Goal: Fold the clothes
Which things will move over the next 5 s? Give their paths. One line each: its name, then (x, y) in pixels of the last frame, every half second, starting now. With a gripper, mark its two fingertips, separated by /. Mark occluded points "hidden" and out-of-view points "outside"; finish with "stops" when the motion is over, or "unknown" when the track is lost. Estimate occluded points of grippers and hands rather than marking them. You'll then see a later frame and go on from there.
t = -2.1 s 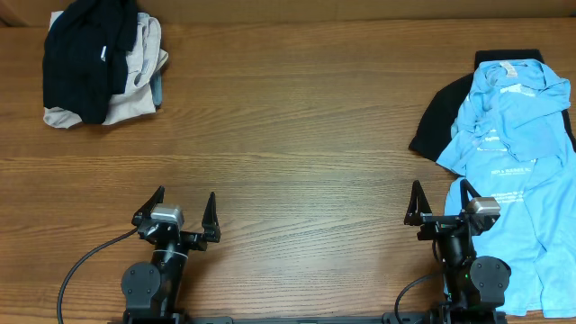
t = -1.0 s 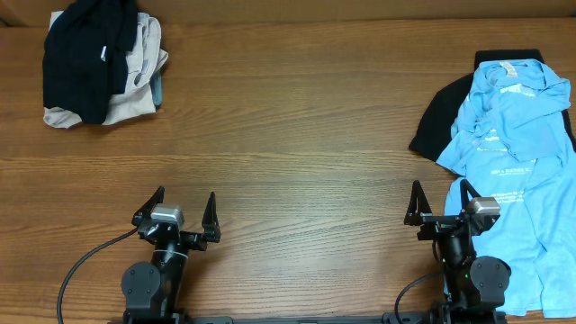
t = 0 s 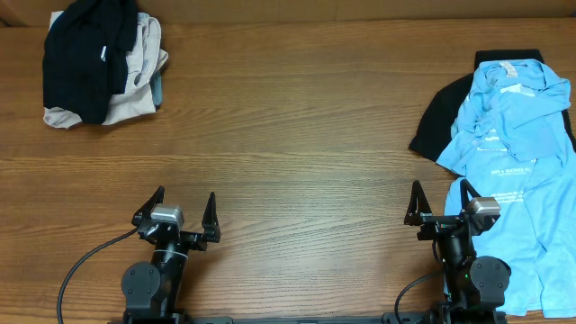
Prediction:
robot's left gripper: (164, 188)/(212, 193) (164, 188)/(212, 193) (164, 188)/(212, 193) (164, 188)/(212, 193) (164, 188)/(212, 193) (164, 188)/(212, 193) (164, 188)/(212, 193) (164, 187)/(211, 193) (138, 175)/(194, 179) (134, 138)/(190, 141) (154, 134)/(203, 134)
robot's right gripper: (412, 185)/(458, 183) (412, 185)/(458, 183) (412, 185)/(458, 183) (412, 185)/(458, 183) (412, 185)/(458, 183) (412, 185)/(459, 183) (412, 185)/(458, 183) (413, 184)/(460, 182) (442, 172)/(499, 172) (447, 120)/(505, 128) (430, 107)/(477, 117)

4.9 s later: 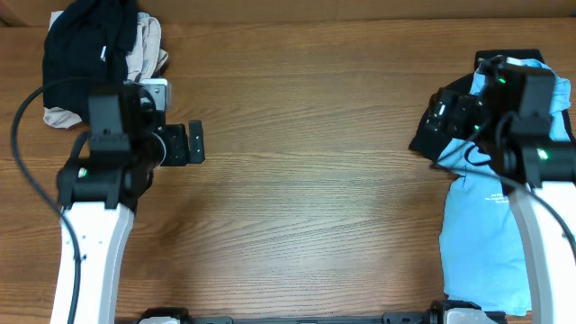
light blue t-shirt: (513, 187) (513, 187) (513, 187) (513, 187) (514, 187) (498, 188) (451, 190) (415, 189) stops
robot's left gripper: (151, 132)/(201, 132) (163, 139)/(209, 139) (163, 138)/(209, 137) (163, 137)/(209, 137) (162, 119)/(202, 119) (131, 90)/(181, 89) (92, 99)/(144, 92) (101, 103)/(152, 95) (183, 120)/(222, 124) (225, 137)/(254, 145) (258, 133)/(281, 146)
robot's right gripper: (428, 104)/(478, 114) (439, 131)/(474, 142) (441, 149)/(466, 160) (452, 163)/(460, 167) (468, 156)/(468, 156) (427, 94)/(427, 94) (241, 144)/(255, 138) (287, 123)/(322, 118) (381, 96)/(418, 106) (375, 122)/(408, 131) (373, 133)/(405, 142)

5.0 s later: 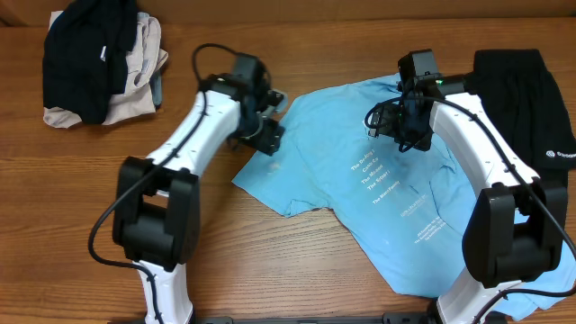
light blue t-shirt: (415, 189) (415, 189) (395, 185) (375, 181) (315, 180) (270, 181) (254, 181) stops
robot's left gripper: (258, 133)/(281, 146) (307, 114)/(328, 137) (296, 120)/(316, 143) (262, 127)/(286, 143) (163, 141)/(193, 143) (119, 170)/(156, 159) (103, 176)/(140, 159) (142, 133)/(182, 128) (141, 105)/(185, 103) (163, 101)/(206, 102) (163, 105)/(206, 106)
robot's right gripper: (373, 133)/(405, 142) (381, 136)/(414, 147) (393, 137)/(426, 149) (392, 136)/(427, 149) (387, 128)/(422, 143) (385, 125)/(419, 140) (400, 121)/(436, 136) (430, 125)/(466, 145) (434, 133)/(466, 154) (447, 134)/(474, 158) (496, 130)/(516, 162)

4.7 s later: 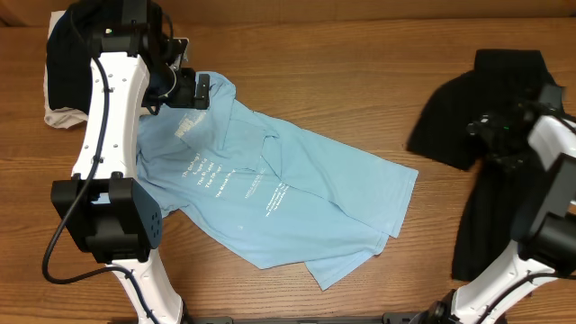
robot's left gripper: (164, 102)/(207, 104) (150, 98)/(196, 100) (118, 77)/(176, 76) (150, 113)/(195, 113) (175, 138)/(207, 141) (178, 136)/(202, 141) (184, 140)/(197, 143) (187, 137)/(195, 139) (191, 138)/(192, 138) (180, 108)/(181, 108) (190, 78)/(190, 78)
robot's right gripper: (475, 133)/(499, 161) (504, 114)/(523, 147) (504, 88)/(540, 122) (446, 145)/(483, 172) (414, 162)/(450, 183) (415, 161)/(451, 182) (415, 160)/(451, 181) (416, 160)/(452, 181) (417, 160)/(454, 181) (417, 164)/(449, 183) (376, 199)/(405, 214)

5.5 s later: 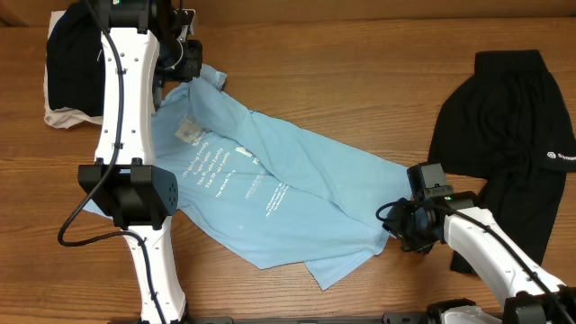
light blue t-shirt: (252, 181) (252, 181) (252, 181) (261, 172) (269, 178) (276, 187) (284, 234) (291, 214) (294, 146) (290, 134) (290, 145)
robot's left gripper: (191, 77)/(191, 77) (191, 77)/(191, 77) (191, 78)/(191, 78) (186, 61)/(187, 61) (154, 17)/(154, 17) outside outside outside outside (156, 13)/(156, 13) (161, 81)/(162, 81)
robot's right gripper: (385, 227)/(399, 238) (386, 228)/(397, 237) (390, 231)/(390, 231) (441, 172)/(441, 172) (481, 143)/(481, 143) outside outside outside (479, 34)/(480, 34) (456, 45)/(456, 45) (451, 87)/(451, 87)

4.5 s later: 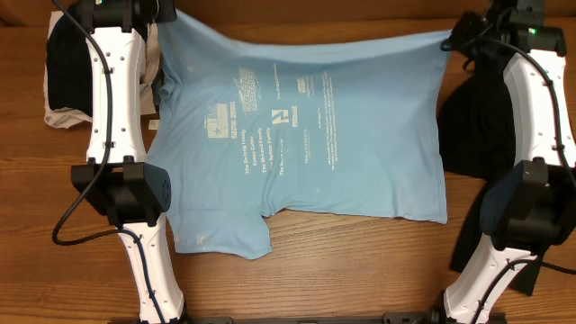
light blue t-shirt: (290, 133) (290, 144) (290, 155) stops
robot's left gripper: (154, 8)/(155, 8) (162, 79)/(162, 79) (170, 106)/(170, 106) (145, 109)/(190, 105) (107, 58)/(165, 49) (126, 129)/(181, 117) (158, 204)/(200, 189) (196, 245)/(232, 230) (209, 247)/(232, 235) (219, 253)/(229, 248) (217, 254)/(217, 254)
robot's right gripper: (456, 42)/(456, 42) (452, 84)/(452, 84) (438, 126)/(439, 127) (430, 123)/(450, 134) (477, 97)/(506, 114) (450, 167)/(476, 184) (434, 184)/(458, 201) (430, 180)/(454, 197) (432, 179)/(456, 196) (433, 179)/(456, 196) (432, 186)/(456, 203)

